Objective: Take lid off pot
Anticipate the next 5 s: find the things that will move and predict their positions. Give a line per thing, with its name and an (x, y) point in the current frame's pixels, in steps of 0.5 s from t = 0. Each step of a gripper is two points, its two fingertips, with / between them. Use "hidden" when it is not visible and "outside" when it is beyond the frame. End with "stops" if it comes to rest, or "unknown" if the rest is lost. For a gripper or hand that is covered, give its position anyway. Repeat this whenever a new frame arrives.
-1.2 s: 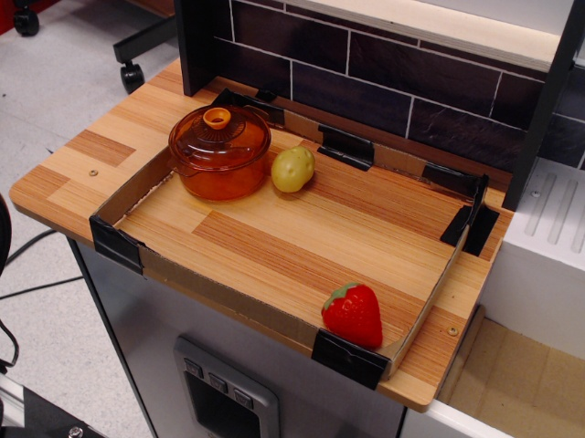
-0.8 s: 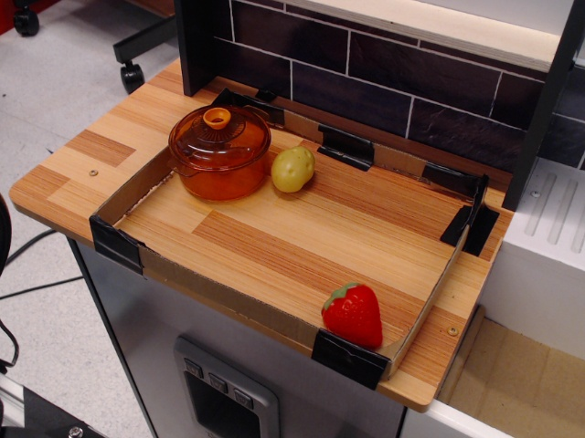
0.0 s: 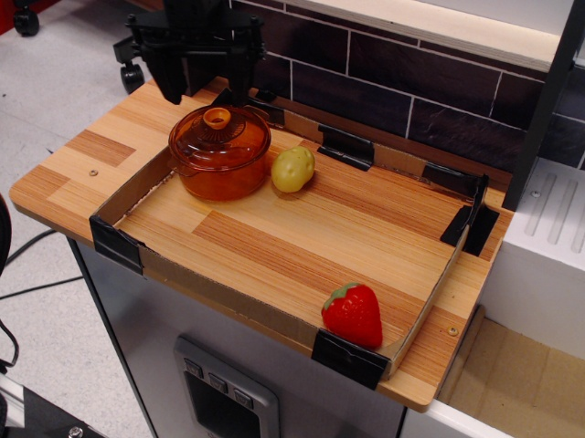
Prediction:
orange transparent pot lid: (219, 136) (219, 136) (219, 136) (216, 134) (213, 132) (216, 125) (230, 170) (252, 213) (268, 243) (272, 257) (272, 257)
black robot gripper: (175, 102)/(240, 104) (185, 115)/(248, 119) (183, 126)/(245, 132) (187, 122)/(235, 126) (191, 118)/(225, 120) (192, 115)/(228, 120) (206, 159)/(243, 165) (230, 202)/(268, 209) (241, 222)/(290, 232) (226, 194)/(299, 206) (192, 104)/(269, 109)

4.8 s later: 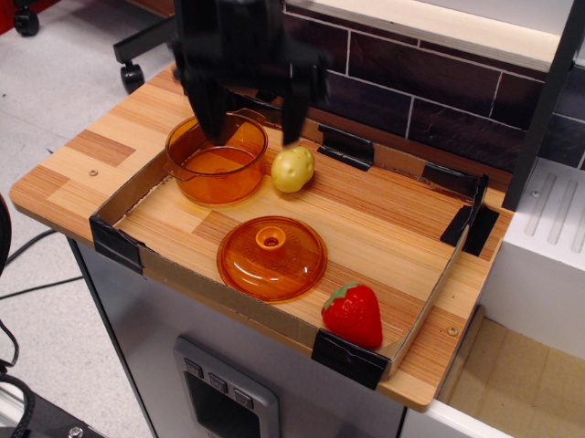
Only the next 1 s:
black robot gripper: (214, 136)/(290, 144) (158, 55)/(238, 57) (149, 39)/(229, 40)

